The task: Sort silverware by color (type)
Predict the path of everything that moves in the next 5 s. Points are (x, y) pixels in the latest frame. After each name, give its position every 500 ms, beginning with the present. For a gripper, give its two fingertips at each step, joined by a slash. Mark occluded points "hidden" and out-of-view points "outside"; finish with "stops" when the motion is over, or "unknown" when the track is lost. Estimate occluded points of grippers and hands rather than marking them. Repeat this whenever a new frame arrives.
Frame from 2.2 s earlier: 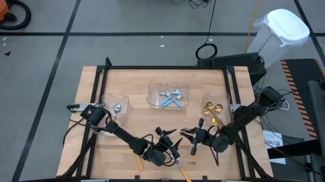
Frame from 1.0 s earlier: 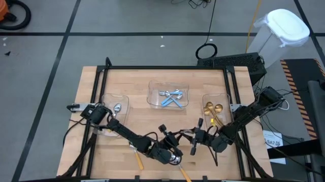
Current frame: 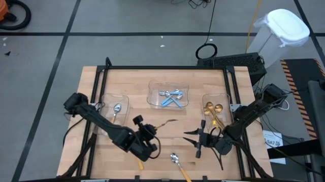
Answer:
silver spoon with wooden handle: (163, 125) (148, 118) (135, 112) (122, 103) (117, 104) (116, 110) (116, 113) (117, 114) (121, 117) stops
robot's left gripper: (156, 127)/(157, 128) (139, 123)/(140, 124) (126, 117)/(127, 118) (115, 108)/(115, 109) (113, 116)/(113, 116) (112, 123)/(113, 124) (110, 125)/(111, 126) (110, 124)/(112, 125) (111, 122)/(114, 124) (123, 116)/(125, 119) (135, 127)/(137, 131)
robot's right gripper: (182, 137)/(183, 133) (187, 139)/(187, 135) (188, 140)/(188, 135) (188, 140)/(188, 135) (188, 139)/(188, 135) (188, 139)/(188, 135) (188, 139)/(188, 135) (188, 139)/(188, 135) (188, 139)/(188, 135) (187, 145)/(188, 141) (180, 162)/(181, 158)

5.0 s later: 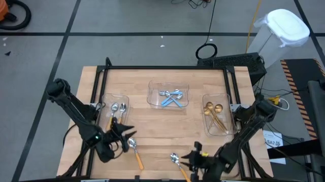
silver spoon with wooden handle: (181, 168) (181, 168) (181, 168) (182, 166) (177, 156) (174, 155) (171, 154) (169, 153) (168, 154) (165, 150) (158, 144)
robot's left gripper: (135, 127)/(137, 131) (138, 133)/(140, 138) (139, 133)/(141, 138) stops
robot's right gripper: (180, 162)/(181, 158) (180, 170)/(181, 166) (179, 170)/(181, 164) (178, 163)/(180, 160) (174, 153)/(174, 153) (168, 146)/(168, 145) (168, 156)/(170, 151) (168, 156)/(169, 150) (168, 154)/(169, 152) (165, 149)/(165, 147) (157, 142)/(157, 141)

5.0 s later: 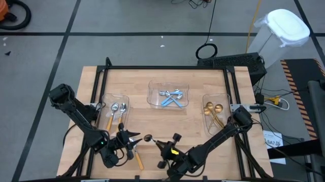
silver spoon with wooden handle: (158, 144) (150, 144) (146, 141) (144, 141) (143, 140) (147, 145) (149, 149) (149, 149) (159, 158) (158, 162) (157, 161)
robot's left gripper: (141, 134)/(142, 139) (143, 138)/(144, 143) (144, 139)/(147, 150) (148, 136)/(152, 149) (150, 138)/(151, 142) (149, 142)/(150, 143) (150, 149)/(150, 150) (149, 148)/(149, 150) (150, 146)/(150, 153) (148, 150)/(148, 159) (148, 150)/(148, 159)
robot's right gripper: (157, 142)/(157, 141) (148, 141)/(149, 139) (142, 140)/(143, 138) (140, 139)/(141, 137) (139, 139)/(140, 137) (142, 144)/(143, 141) (141, 150)/(142, 145) (142, 150)/(142, 148) (148, 150)/(148, 149) (144, 156)/(144, 155) (143, 155)/(143, 154)

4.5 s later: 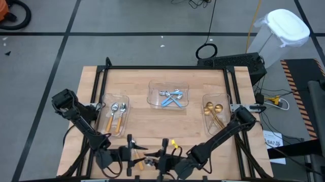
silver spoon with wooden handle: (158, 162) (157, 161) (157, 160) (144, 151) (132, 132) (125, 109) (119, 112) (115, 113) stops
robot's left gripper: (148, 150)/(148, 159) (148, 150)/(148, 159) (148, 152)/(148, 156) (147, 150)/(147, 151) (135, 131)/(136, 132) (121, 119)/(122, 120) (112, 125)/(113, 126) (109, 126)/(110, 127) (110, 125)/(111, 126) (112, 124)/(113, 124) (110, 126)/(111, 127)
robot's right gripper: (144, 156)/(144, 155) (143, 155)/(143, 154) (143, 154)/(144, 153) (151, 157)/(151, 153) (179, 159)/(179, 155) (187, 152)/(187, 148) (189, 151)/(190, 148) stops

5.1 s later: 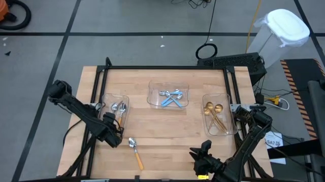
robot's left gripper: (110, 126)/(111, 127) (109, 123)/(113, 125) (125, 119)/(128, 122) (132, 128)/(135, 132) (133, 134)/(135, 138) (133, 135)/(135, 139) (134, 138)/(136, 142) (138, 151)/(138, 156) (138, 151)/(135, 155) (137, 149)/(135, 152) (137, 150)/(137, 151)
robot's right gripper: (190, 152)/(190, 148) (189, 152)/(190, 148) (186, 152)/(187, 149) (175, 153)/(177, 149) (156, 158)/(157, 154) (144, 152)/(145, 148) (143, 152)/(144, 148) (165, 165)/(165, 161) (174, 173)/(173, 169) stops

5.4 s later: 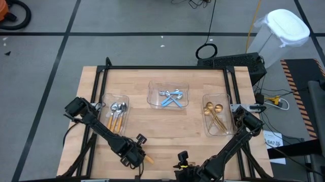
silver spoon with wooden handle: (142, 153) (151, 152) (155, 147) (156, 145) (156, 145) (156, 145) (157, 145) (157, 145) (157, 145) (158, 147) (158, 150)
robot's left gripper: (141, 150)/(141, 150) (150, 148)/(150, 148) (153, 144)/(153, 144) (154, 142)/(154, 142) (154, 143)/(154, 143) (155, 143)/(155, 144) (155, 140)/(155, 143) (157, 143)/(157, 147) (159, 141)/(160, 148) (157, 144)/(157, 144) (157, 147)/(157, 147)
robot's right gripper: (174, 172)/(173, 167) (171, 164)/(171, 160) (167, 156)/(169, 149) (165, 152)/(167, 143) (165, 148)/(166, 144) (165, 145)/(165, 144) (167, 144)/(167, 144) (168, 144)/(168, 144) (168, 145)/(168, 145) (169, 149)/(170, 146) (167, 159)/(168, 154)

